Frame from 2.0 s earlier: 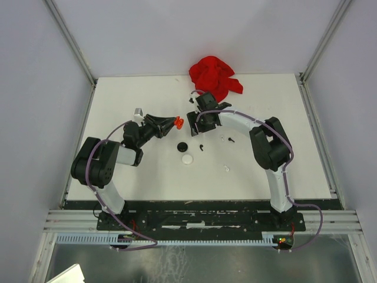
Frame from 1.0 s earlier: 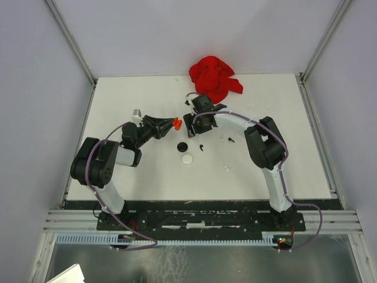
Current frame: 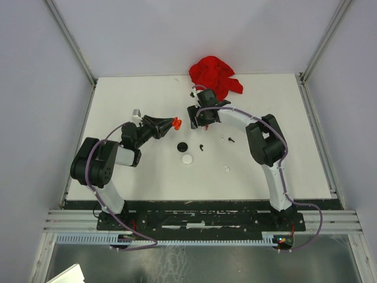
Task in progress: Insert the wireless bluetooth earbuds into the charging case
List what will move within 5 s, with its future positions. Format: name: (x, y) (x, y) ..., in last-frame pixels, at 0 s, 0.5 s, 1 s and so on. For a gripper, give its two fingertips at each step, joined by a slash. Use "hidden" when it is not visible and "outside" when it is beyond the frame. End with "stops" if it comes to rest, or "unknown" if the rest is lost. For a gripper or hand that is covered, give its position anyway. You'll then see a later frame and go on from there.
orange charging case: (177, 123) (177, 123) (177, 124) (177, 124) (177, 124) (177, 124) (177, 124) (178, 123) (183, 122) stops
orange earbud: (207, 127) (207, 127) (207, 127) (207, 127) (207, 127) (206, 127) (206, 125) (201, 120) (189, 117) (186, 117) (186, 118)
robot's left gripper: (174, 122)/(173, 119) (174, 122)/(173, 119) (174, 122)/(173, 120) (174, 123)/(173, 120) (174, 122)/(173, 120) (174, 122)/(173, 120) (174, 122)/(173, 120) (175, 122)/(174, 119) (179, 119)/(179, 117) (183, 121)/(183, 118) (184, 121)/(184, 119)
robot's right gripper: (192, 127)/(202, 124) (198, 122)/(209, 118) (201, 126)/(211, 124) (202, 126)/(211, 125) (203, 126)/(209, 125) (206, 125)/(207, 125) (206, 122)/(207, 121) (200, 115)/(201, 115) (190, 114)/(191, 113) (183, 116)/(184, 115) (184, 119)/(185, 118)

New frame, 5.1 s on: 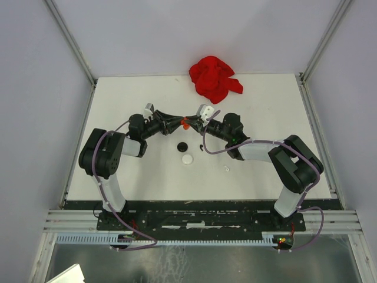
robot's right gripper: (185, 120)/(185, 118) (185, 120)/(186, 119) (185, 120)/(186, 118) (185, 120)/(186, 119) (184, 123)/(186, 118) (187, 116)/(192, 108) (198, 110)/(209, 105) (189, 132)/(204, 121) (185, 128)/(200, 118) (187, 125)/(202, 114) (193, 126)/(209, 115)

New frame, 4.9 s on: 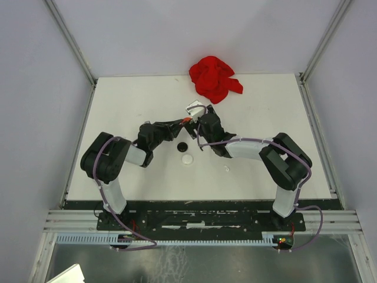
orange charging case: (186, 121) (181, 121) (179, 124) (178, 127) (178, 127) hidden hidden hidden hidden hidden hidden
robot's left gripper: (183, 123)/(182, 120) (178, 122)/(178, 120) (177, 125)/(178, 122) (174, 127)/(176, 123) (169, 121)/(171, 116) (154, 117)/(156, 111) (146, 121)/(148, 115) (148, 122)/(150, 116) (152, 121)/(153, 116) stops
robot's right gripper: (192, 125)/(207, 114) (188, 129)/(203, 121) (184, 147)/(197, 138) (180, 152)/(192, 142) (176, 158)/(188, 148) (170, 161)/(182, 151) (165, 158)/(177, 148) (172, 150)/(183, 139) (174, 148)/(183, 137) (174, 150)/(183, 139) (175, 148)/(181, 140)

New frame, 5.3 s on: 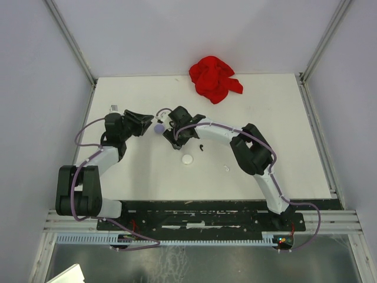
black charging case: (178, 144) (186, 135) (185, 130) (185, 130) (185, 130) (185, 129) (186, 128) (187, 127) (187, 125) (182, 122) (178, 119)
robot's left gripper: (151, 121)/(152, 116) (164, 122)/(165, 118) (178, 125)/(180, 122) (179, 130)/(182, 126) (182, 130)/(184, 128) (183, 130)/(184, 129) (183, 126)/(185, 125) (186, 125)/(187, 124) (187, 124)/(188, 123) (185, 121)/(186, 119) (175, 118)/(175, 116)
robot's right gripper: (175, 147)/(181, 140) (186, 133)/(192, 126) (184, 136)/(189, 129) (183, 135)/(189, 128) (183, 135)/(189, 128) (183, 135)/(189, 128) (188, 126)/(202, 115) (192, 129)/(206, 120) (193, 128)/(208, 120) (197, 129)/(213, 122) (198, 144)/(209, 139)

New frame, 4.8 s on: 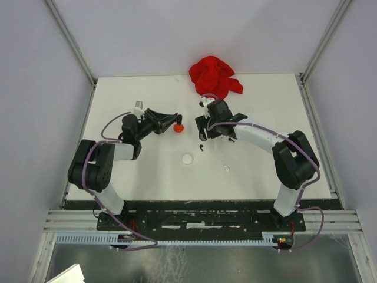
black earbud: (201, 147) (201, 147) (201, 147) (201, 147) (201, 147) (201, 145) (199, 136) (192, 125) (184, 117) stops
robot's right gripper: (200, 137)/(212, 132) (196, 148)/(205, 143) (198, 147)/(205, 144) (199, 147)/(204, 145) (200, 146)/(202, 145) (199, 143)/(201, 142) (198, 132)/(200, 131) (192, 123)/(194, 121) (184, 115)/(186, 114) stops

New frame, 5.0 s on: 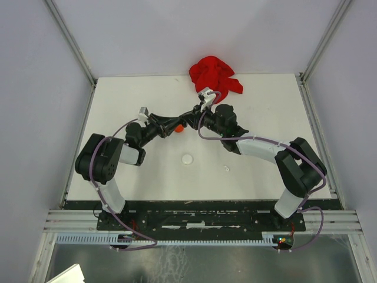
robot's right gripper: (183, 115)/(184, 114) (184, 115)/(186, 114) (184, 116)/(185, 115) (184, 116)/(185, 114) (184, 114)/(186, 113) (184, 114)/(186, 112) (185, 114)/(187, 113) (187, 115)/(196, 107) (194, 113)/(207, 109) (196, 126)/(209, 122) (194, 122)/(206, 118)

